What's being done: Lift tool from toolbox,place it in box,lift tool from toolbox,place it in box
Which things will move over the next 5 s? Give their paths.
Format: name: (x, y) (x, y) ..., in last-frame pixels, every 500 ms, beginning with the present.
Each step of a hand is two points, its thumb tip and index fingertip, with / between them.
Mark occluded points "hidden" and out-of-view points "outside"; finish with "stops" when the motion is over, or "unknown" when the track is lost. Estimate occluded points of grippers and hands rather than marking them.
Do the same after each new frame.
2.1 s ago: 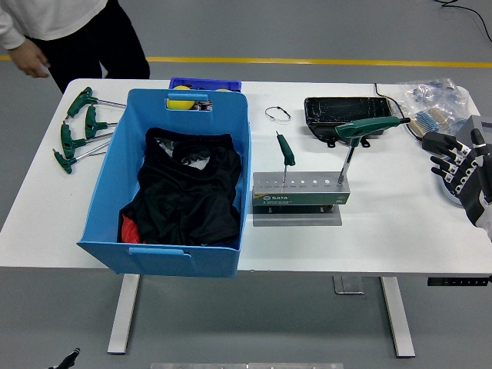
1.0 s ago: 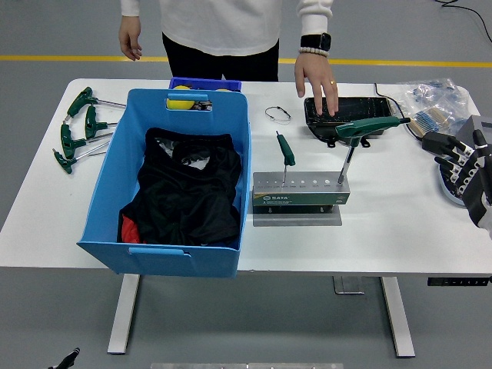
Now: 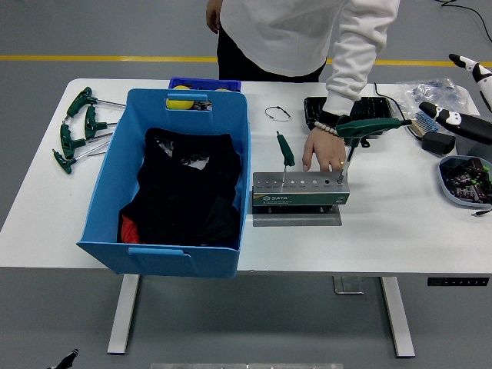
large green T-handle hex key: (364, 141) (363, 142) (361, 142) (361, 141) (360, 141) (359, 141) (360, 141) (363, 136) (364, 121) (359, 79) (309, 57)
right robot hand: (421, 105)/(450, 56) (365, 138)/(378, 81) (351, 143)/(353, 96) (335, 151)/(347, 111) (333, 151)/(352, 115) (331, 146)/(351, 115) (327, 140)/(349, 117) (336, 137)/(352, 112) (339, 115)/(357, 97) (352, 77)/(346, 66) (302, 60)/(291, 44)
human hand on the left: (218, 25)/(216, 33) (225, 24)/(225, 32) stops
human hand on the right: (305, 169)/(324, 178) (305, 174)/(323, 181) (304, 175)/(322, 182) (304, 175)/(322, 182) (304, 175)/(322, 182) (303, 175)/(321, 182) (305, 174)/(323, 181) (307, 171)/(324, 178) (303, 169)/(319, 177) (302, 168)/(318, 176) (296, 165)/(312, 173)

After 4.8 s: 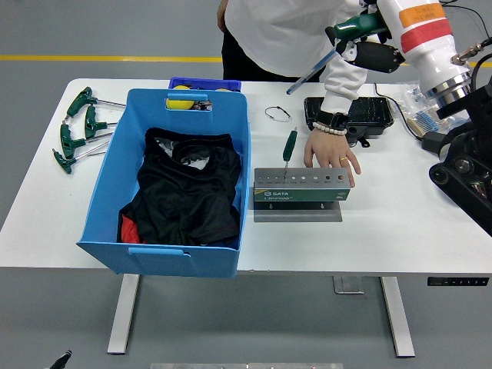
large green T-handle hex key: (345, 45) (237, 83) (202, 142) (202, 154) (209, 162) (213, 166) stops
right robot hand: (337, 46)/(327, 30) (232, 87)/(218, 73) (193, 150)/(189, 117) (188, 158)/(175, 117) (212, 155)/(186, 103) (240, 157)/(219, 108) (264, 173)/(261, 142) (273, 187)/(275, 164) (276, 191)/(279, 167) (280, 191)/(284, 168) (285, 189)/(291, 167)
human hand on the right: (308, 167)/(325, 174) (271, 161)/(286, 171) (272, 164)/(287, 173) (273, 165)/(288, 173) (272, 163)/(283, 172) (272, 161)/(281, 171) (272, 161)/(281, 171) (272, 161)/(281, 171) (272, 161)/(281, 171) (272, 163)/(282, 171) (275, 164)/(285, 171)

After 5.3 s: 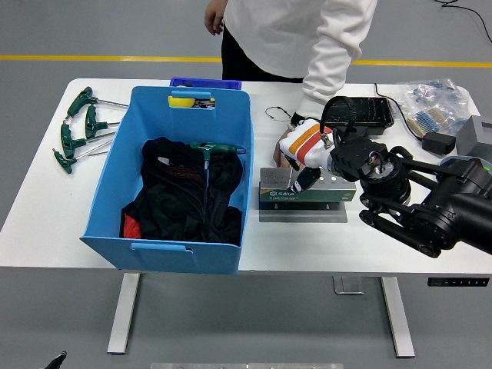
large green T-handle hex key: (213, 166) (213, 166) (213, 166) (216, 166) (222, 167) (232, 170) (241, 171) stops
small green T-handle hex key: (296, 160) (298, 155) (303, 157) (302, 140) (294, 120) (265, 104) (224, 126) (211, 188) (201, 231) stops
metal SATA tool rack: (305, 194) (309, 194) (314, 197) (317, 196) (327, 195) (341, 194) (349, 194) (347, 194) stops
blue plastic box lined with dark cloth: (176, 181) (176, 181) (176, 181) (179, 181) (188, 183) (201, 186) (213, 188) (218, 188) stops
right robot hand: (288, 190)/(294, 168) (286, 184)/(294, 163) (289, 184)/(300, 164) (281, 160)/(294, 137) (271, 132)/(285, 108) (238, 111)/(256, 88) (203, 137)/(214, 110) (213, 184)/(202, 138) (224, 182)/(209, 114) (279, 145)/(283, 91) (380, 117)/(379, 95)
human hand on the left: (218, 28)/(214, 35) (188, 63)/(171, 82) (196, 101)/(181, 98) (200, 99)/(188, 100) (207, 101)/(193, 102) (216, 103)/(201, 103) (226, 104)/(212, 103) (225, 97)/(209, 100) (208, 63)/(189, 73) (171, 11)/(158, 15) outside
human hand on the right: (277, 165)/(287, 171) (280, 166)/(290, 172) (285, 168)/(295, 174) (291, 167)/(306, 173) (302, 165)/(314, 172) (314, 165)/(323, 171) (321, 165)/(332, 171) (320, 163)/(332, 171) (317, 152)/(330, 162) (255, 91)/(268, 103) (109, 45)/(116, 52)

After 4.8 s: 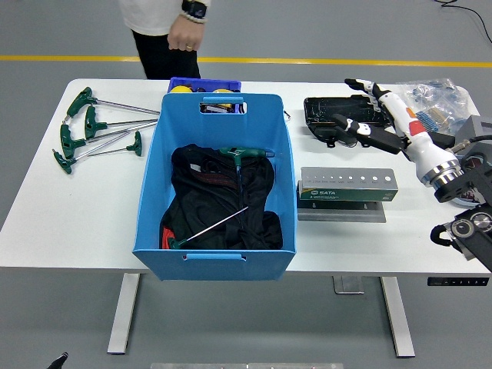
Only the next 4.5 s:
right robot hand: (333, 117)/(346, 81) (450, 117)/(430, 118) (490, 113)/(470, 113) (486, 112)/(462, 115) (489, 109)/(463, 113) (485, 110)/(460, 114) stops
left robot hand: (67, 354)/(39, 367) (70, 351)/(42, 367) (71, 351)/(43, 367) (74, 353)/(46, 367) (77, 351)/(49, 367) stops
human hand on the right: (170, 44)/(175, 49) (18, 48)/(28, 56) outside outside outside outside outside outside outside outside

